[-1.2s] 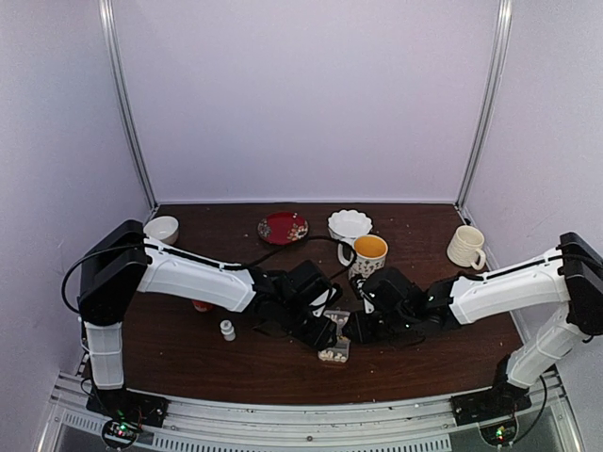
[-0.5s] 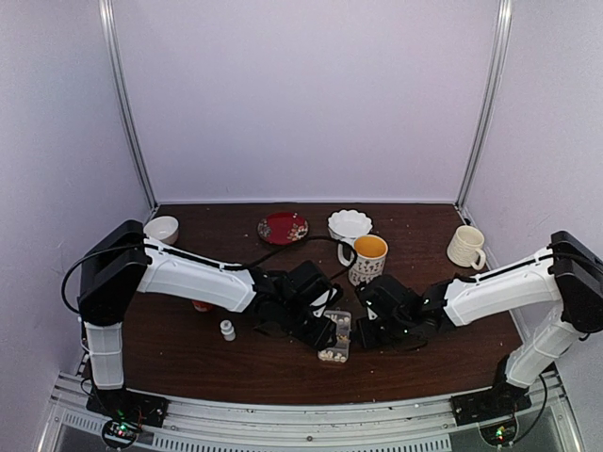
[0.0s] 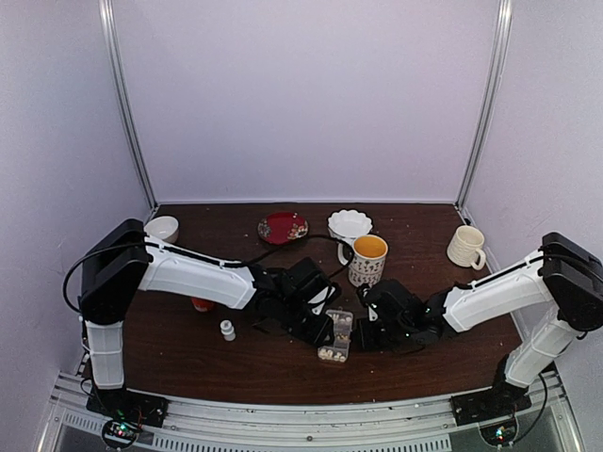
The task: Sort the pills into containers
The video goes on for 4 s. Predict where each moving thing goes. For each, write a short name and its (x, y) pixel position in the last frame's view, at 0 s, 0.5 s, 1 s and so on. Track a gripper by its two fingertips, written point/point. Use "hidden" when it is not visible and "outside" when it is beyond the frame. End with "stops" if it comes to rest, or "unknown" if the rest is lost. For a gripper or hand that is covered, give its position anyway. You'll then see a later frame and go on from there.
robot's left gripper: (321, 338)/(333, 343) (321, 337)/(335, 343) (295, 280)/(318, 291) (182, 232)/(220, 239) (129, 267)/(163, 259) (127, 245)/(161, 242) (119, 236)/(156, 237) (118, 244)/(152, 246) (119, 241)/(152, 242)
robot's right gripper: (352, 338)/(353, 338) (355, 336)/(355, 336) (393, 270)/(394, 270) (438, 257)/(465, 251) (464, 251)/(500, 253) (464, 251)/(499, 253) (460, 238)/(494, 242) (455, 236)/(489, 237) (455, 236)/(488, 237)

